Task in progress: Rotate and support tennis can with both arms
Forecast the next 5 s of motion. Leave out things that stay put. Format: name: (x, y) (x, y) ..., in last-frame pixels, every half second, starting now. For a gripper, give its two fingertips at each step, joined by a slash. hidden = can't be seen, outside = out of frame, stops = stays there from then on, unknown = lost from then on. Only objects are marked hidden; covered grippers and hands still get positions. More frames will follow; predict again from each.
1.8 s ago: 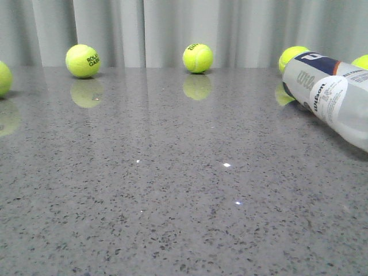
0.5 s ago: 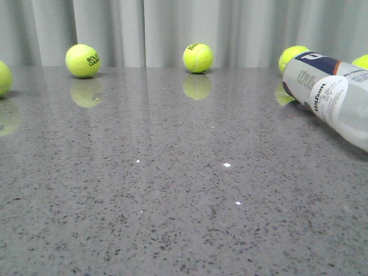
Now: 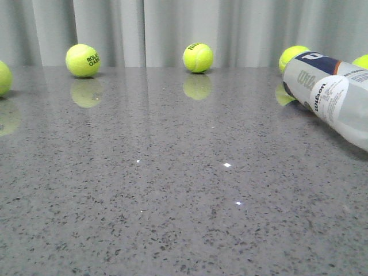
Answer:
white Wilson tennis ball can: (337, 98) (341, 97) (340, 92) (306, 68) (252, 62) (240, 91) (240, 93) (241, 96) (245, 104) (254, 119) (254, 120)
robot's right gripper: outside outside (357, 133)/outside (324, 87)/(352, 89) (276, 117)/(264, 96) (269, 139)/(258, 118) (273, 142)/(259, 117) (277, 138)/(261, 113) (284, 53)/(279, 42) (302, 15)/(302, 15) outside

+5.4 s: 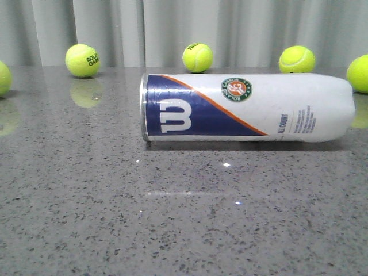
white Wilson tennis ball can: (247, 108) (242, 100) (242, 100) (246, 106) (248, 110) (251, 114) (269, 92) (231, 47) (171, 11) (136, 33) (144, 39)
robot's left gripper: outside outside outside outside (69, 71)/(88, 25) (174, 105)/(194, 60) (216, 60)/(217, 57) outside outside outside outside

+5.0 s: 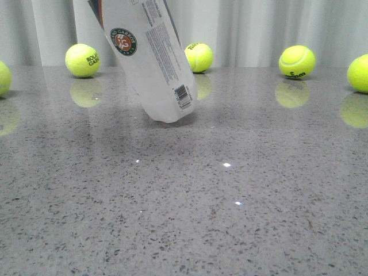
white Wilson tennis ball can: (144, 39) (146, 35) (149, 32) (151, 31) stops

